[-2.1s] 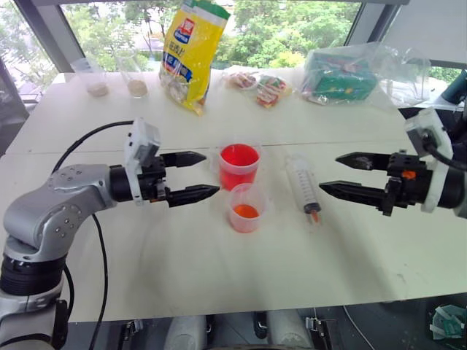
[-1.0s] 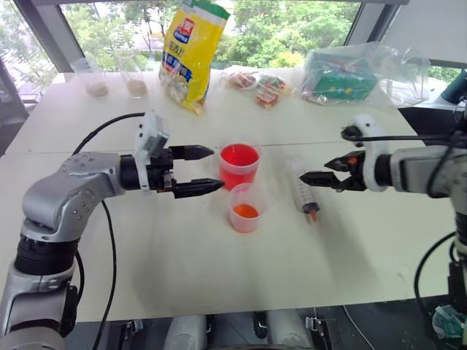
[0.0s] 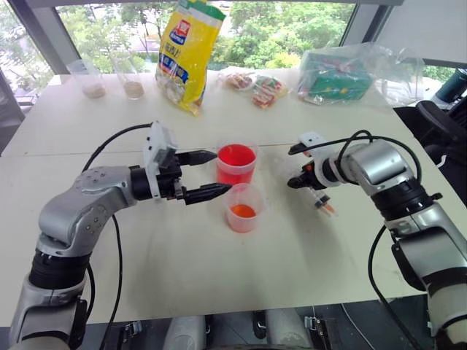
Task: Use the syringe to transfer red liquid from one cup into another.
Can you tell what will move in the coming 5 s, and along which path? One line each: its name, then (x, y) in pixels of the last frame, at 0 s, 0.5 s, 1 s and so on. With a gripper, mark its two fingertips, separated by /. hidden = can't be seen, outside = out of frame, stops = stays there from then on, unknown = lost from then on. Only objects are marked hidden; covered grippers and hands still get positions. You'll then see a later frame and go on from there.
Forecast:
clear plastic syringe: (305, 182) (297, 151) (247, 89) (238, 126) (236, 130) (234, 131) (237, 132) (239, 131) (239, 130) stops
left gripper: (217, 155)/(232, 186) (213, 138)/(226, 167) (204, 109)/(218, 137) (224, 95)/(236, 126) (234, 99)/(247, 124) (241, 100)/(245, 107) (243, 97)/(248, 101) (244, 93)/(249, 96) (244, 89)/(250, 93) (244, 86)/(250, 91) (244, 84)/(250, 88)
right gripper: (300, 173)/(287, 184) (295, 140)/(278, 149) (255, 79)/(228, 86) (243, 113)/(225, 129) (241, 118)/(223, 133) (239, 121)/(219, 134) (243, 120)/(223, 132) stops

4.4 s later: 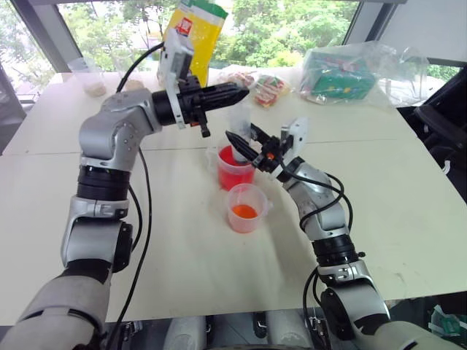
clear plastic syringe: (239, 129) (239, 127) (239, 126) (233, 121) (249, 82) (245, 142) (243, 153) (242, 156) (242, 157) (244, 156) (245, 153)
left gripper: (244, 87)/(250, 91) (244, 84)/(250, 88) (244, 81)/(250, 86) (229, 84)/(246, 118) (201, 101)/(217, 128) (210, 93)/(224, 120) (217, 91)/(228, 120) (211, 87)/(220, 116) (222, 87)/(230, 113) (238, 94)/(243, 110) (244, 101)/(248, 106)
right gripper: (245, 120)/(225, 131) (245, 119)/(225, 131) (245, 119)/(225, 131) (238, 121)/(219, 134) (258, 81)/(230, 92) (252, 139)/(228, 155) (249, 148)/(226, 163) (249, 151)/(227, 166) (249, 151)/(227, 166) (250, 150)/(229, 165) (251, 146)/(229, 162)

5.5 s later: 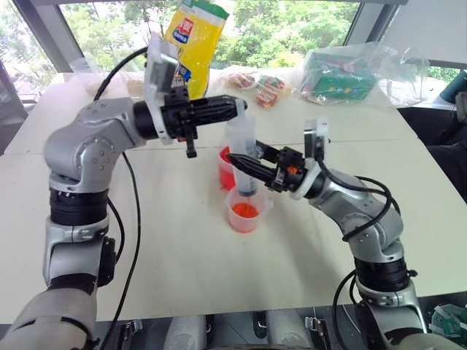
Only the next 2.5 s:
clear plastic syringe: (244, 150) (243, 150) (256, 133) (279, 141) (297, 171) (307, 188)
left gripper: (243, 101)/(247, 106) (235, 81)/(247, 106) (197, 87)/(212, 112) (202, 111)/(217, 138) (211, 133)/(224, 162) (216, 149)/(228, 179)
right gripper: (249, 140)/(226, 155) (248, 139)/(225, 155) (263, 122)/(238, 134) (281, 132)/(260, 140) (291, 160)/(277, 165) (312, 174)/(293, 176)

